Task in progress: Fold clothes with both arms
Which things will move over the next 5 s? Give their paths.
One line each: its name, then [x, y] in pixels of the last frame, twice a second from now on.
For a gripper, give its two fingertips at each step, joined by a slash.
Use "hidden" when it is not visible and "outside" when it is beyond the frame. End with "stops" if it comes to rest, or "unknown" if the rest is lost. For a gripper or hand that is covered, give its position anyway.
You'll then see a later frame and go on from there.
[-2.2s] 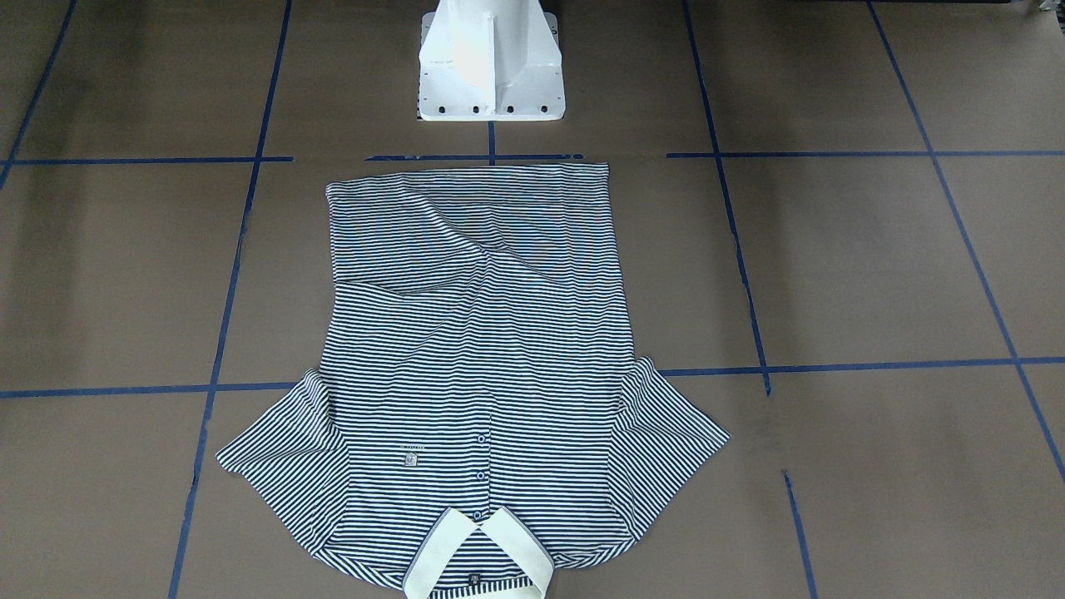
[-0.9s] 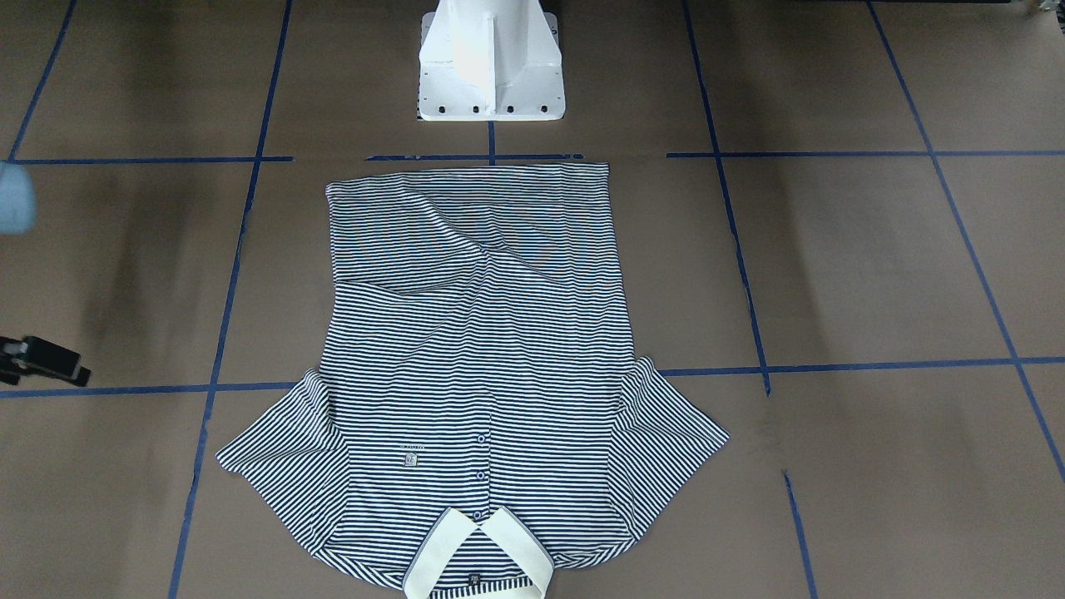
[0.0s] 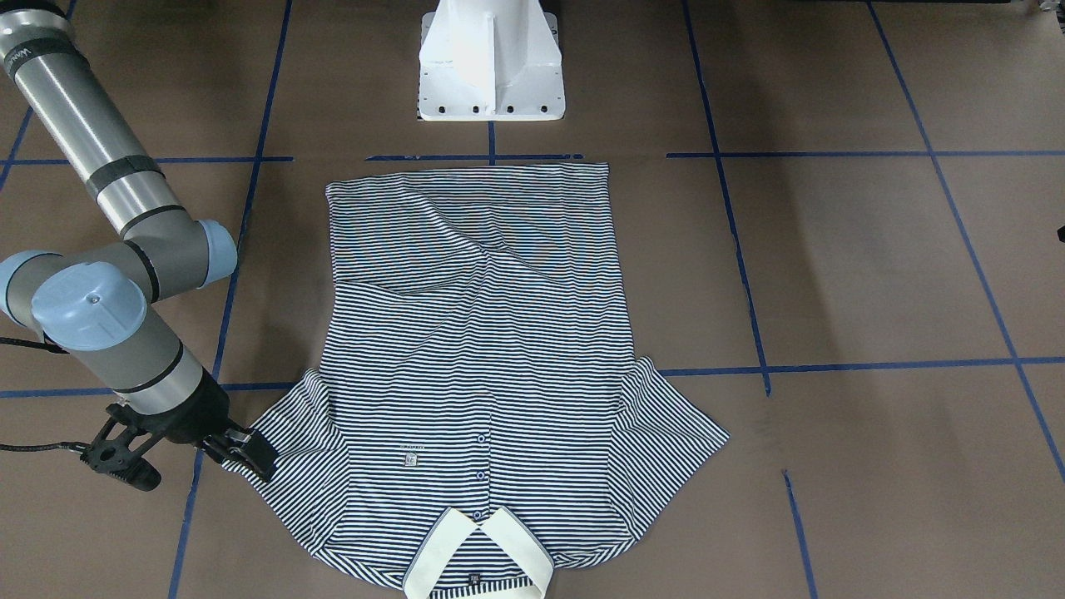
robot's left gripper: outside/[1062, 241] outside/[1052, 235] outside/[1051, 234] outside/[1051, 234] outside/[1051, 233] outside/[1046, 230] outside/[1045, 228] [1056, 287]/[998, 254] [868, 348]/[809, 338] [775, 414]/[725, 416] [750, 424]/[711, 427]
robot's right gripper: [271, 477]/[226, 459] [252, 483]/[209, 467] [238, 480]/[201, 466] [230, 473]/[215, 467] [246, 460]/[246, 460] [330, 444]/[330, 444] [384, 473]/[384, 473] [418, 471]/[379, 458] [408, 406]/[347, 393] [362, 324]/[304, 319] [357, 317]/[298, 313]

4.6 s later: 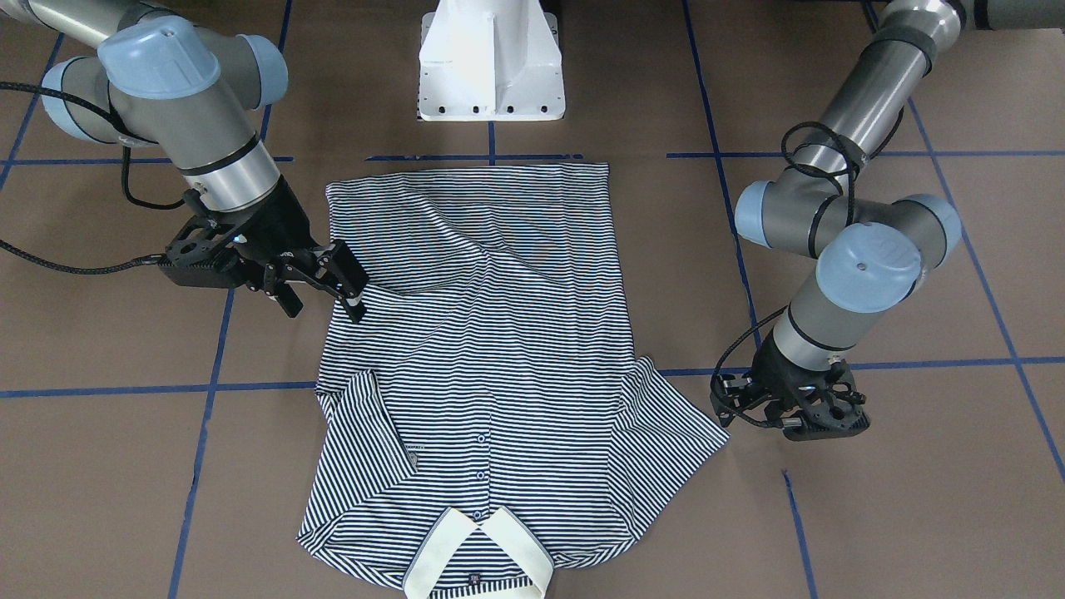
robot's left gripper: [769, 420]/[722, 423] [746, 425]/[708, 428] [733, 435]/[700, 436] [732, 438]/[702, 439] [725, 441]/[711, 441] [687, 455]/[686, 455] [616, 446]/[615, 446] [588, 452]/[587, 452] [595, 455]/[559, 454] [598, 378]/[543, 367] [609, 316]/[557, 304]
robot's right gripper: [360, 319]/[301, 315] [357, 317]/[298, 313] [356, 318]/[298, 314] [355, 319]/[297, 315] [352, 320]/[294, 315] [351, 321]/[293, 316] [352, 321]/[294, 316] [353, 321]/[295, 316] [356, 320]/[298, 315] [391, 296]/[340, 286] [400, 227]/[358, 209]

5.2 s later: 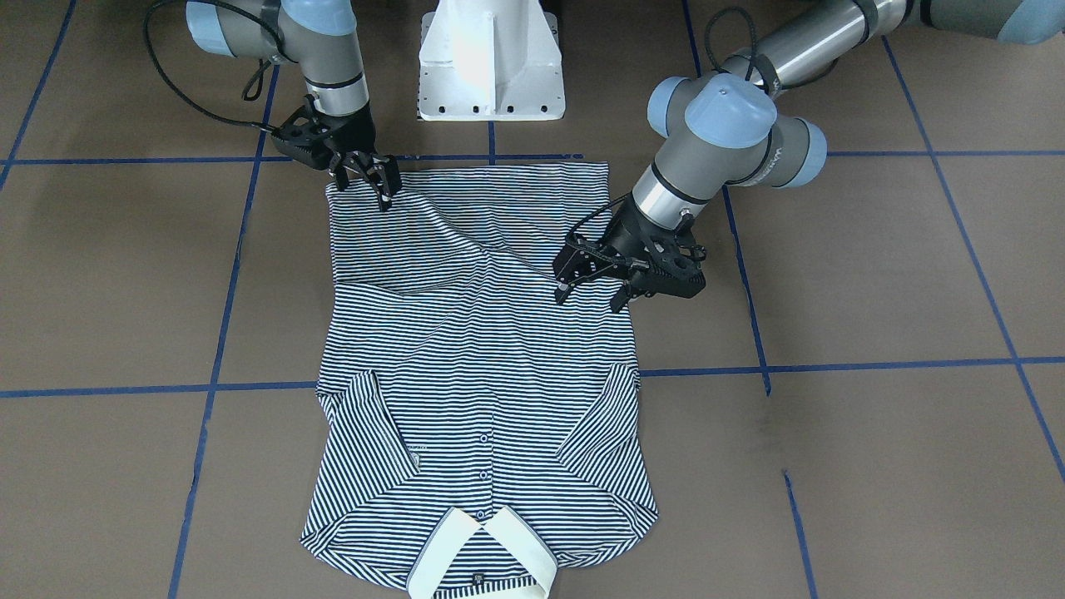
striped polo shirt: [479, 379] [479, 379] [479, 379] [479, 379] [479, 379] [479, 379] [479, 379] [479, 379] [479, 379] [478, 364] [476, 350]
robot's left gripper: [609, 312]/[557, 303] [607, 310]/[556, 302] [606, 310]/[555, 301] [605, 309]/[554, 301] [599, 303]/[548, 295] [597, 219]/[553, 214] [629, 187]/[588, 186] [620, 174]/[584, 174] [606, 173]/[591, 173] [589, 151]/[589, 151] [578, 104]/[578, 104]
robot's right gripper: [386, 209]/[346, 190] [359, 197]/[326, 178] [345, 197]/[322, 183] [334, 186]/[334, 186] [336, 184]/[336, 184] [336, 179]/[336, 179] [336, 177]/[336, 177] [336, 177]/[336, 177] [337, 177]/[337, 177] [337, 164]/[337, 164] [323, 124]/[323, 124]

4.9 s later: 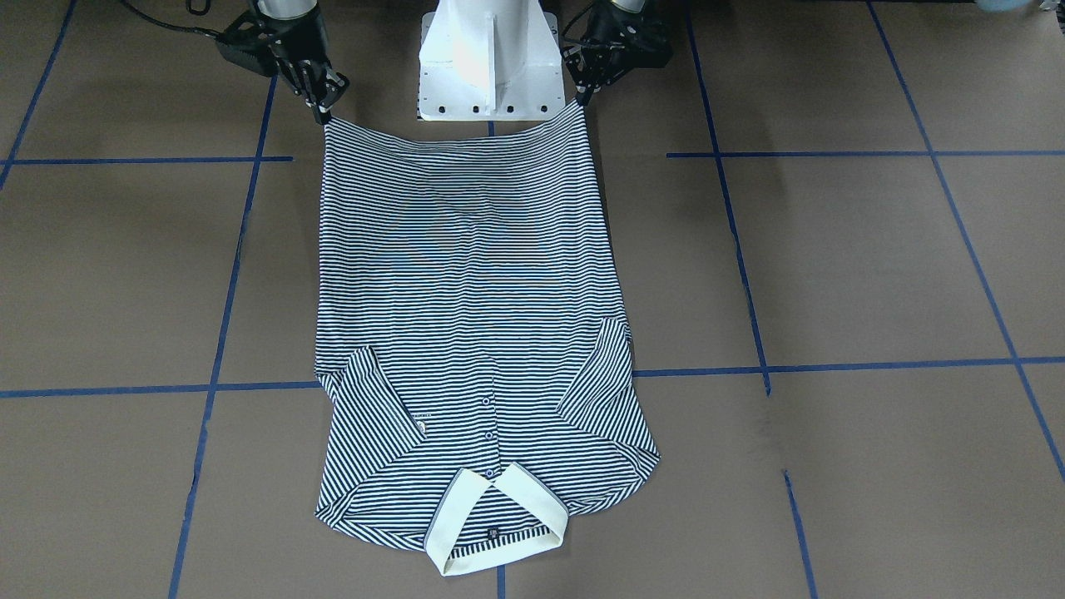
striped polo shirt: [476, 346] [477, 366] [482, 390] [488, 410] stops
robot's left gripper: [579, 108]/[578, 108] [579, 146]/[578, 146] [614, 274]/[614, 274] [652, 341]/[651, 341] [666, 410]/[666, 410] [671, 444]/[670, 445] [669, 448]/[662, 449] [665, 446]/[650, 448] [655, 440]/[640, 441] stops
robot's right gripper: [326, 125]/[326, 125] [325, 170]/[325, 170] [321, 309]/[321, 309] [305, 395]/[305, 395] [306, 460]/[306, 460] [305, 486]/[305, 486] [322, 486]/[315, 483] [360, 478]/[322, 458] [365, 463]/[329, 445] [349, 453]/[339, 448] [348, 448]/[348, 448]

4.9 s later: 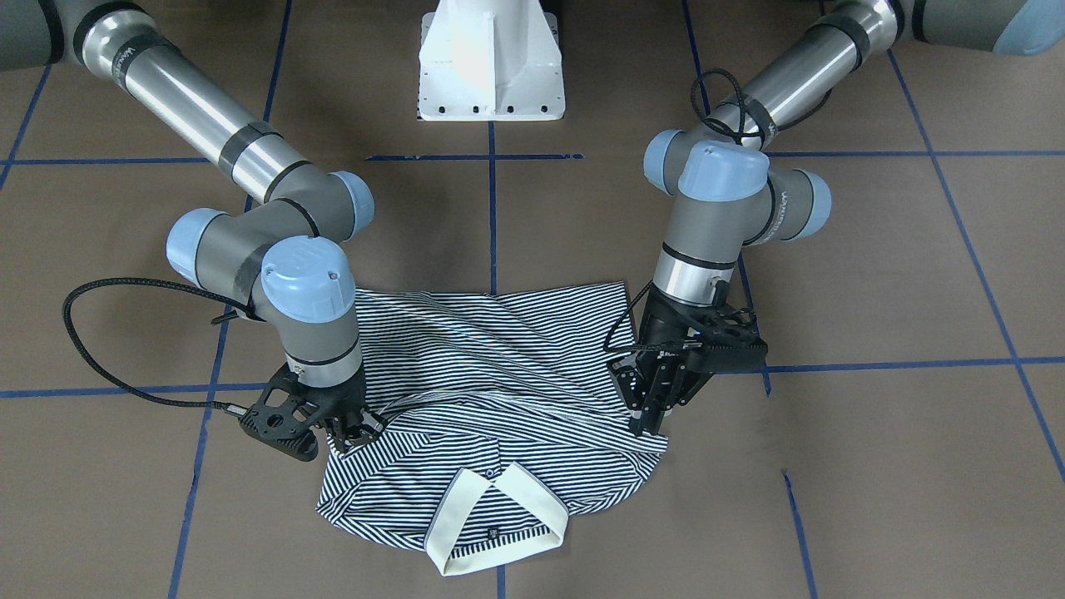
robot's left gripper: [648, 435]/[634, 436] [649, 435]/[635, 436] [651, 430]/[637, 432] [651, 429]/[636, 430] [651, 429]/[636, 430] [650, 425]/[636, 426] [652, 422]/[638, 423] [652, 421]/[638, 422] [680, 404]/[667, 405] [716, 398]/[703, 399] [718, 397]/[705, 398]
robot's right gripper: [347, 448]/[347, 448] [359, 453]/[350, 449] [372, 463]/[326, 442] [358, 462]/[332, 451] [341, 457]/[341, 457] [334, 472]/[333, 471] [306, 495]/[305, 495] [313, 506]/[300, 500] [340, 477]/[300, 455] [354, 362]/[321, 342] [360, 330]/[329, 309]

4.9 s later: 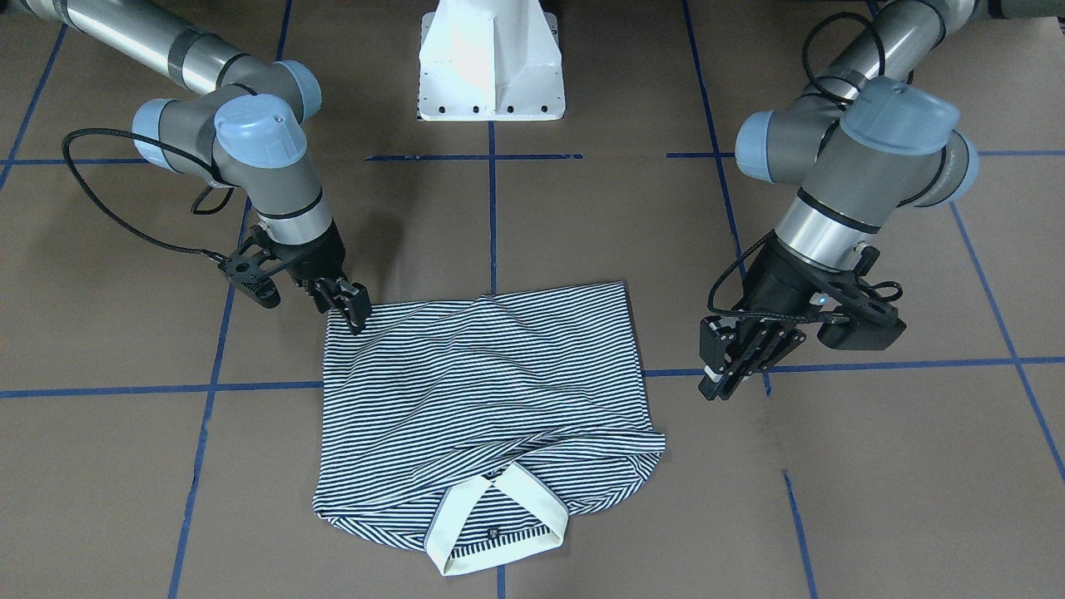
striped polo shirt: [486, 421] [486, 421] [486, 421] [468, 389] [448, 345] [427, 288] [406, 232] [401, 218] stops
robot's left gripper: [718, 398]/[705, 398] [717, 396]/[704, 396] [718, 395]/[705, 396] [719, 396]/[706, 396] [712, 393]/[699, 393] [657, 361]/[642, 361] [609, 279]/[589, 278] [590, 225]/[564, 225] [582, 210]/[553, 212] stops
robot's right gripper: [359, 332]/[329, 311] [357, 330]/[327, 310] [350, 330]/[333, 318] [343, 309]/[342, 308] [345, 163]/[343, 163] [354, 54]/[343, 49] [372, 79]/[328, 56] [359, 167]/[307, 144] [349, 205]/[297, 181] stops

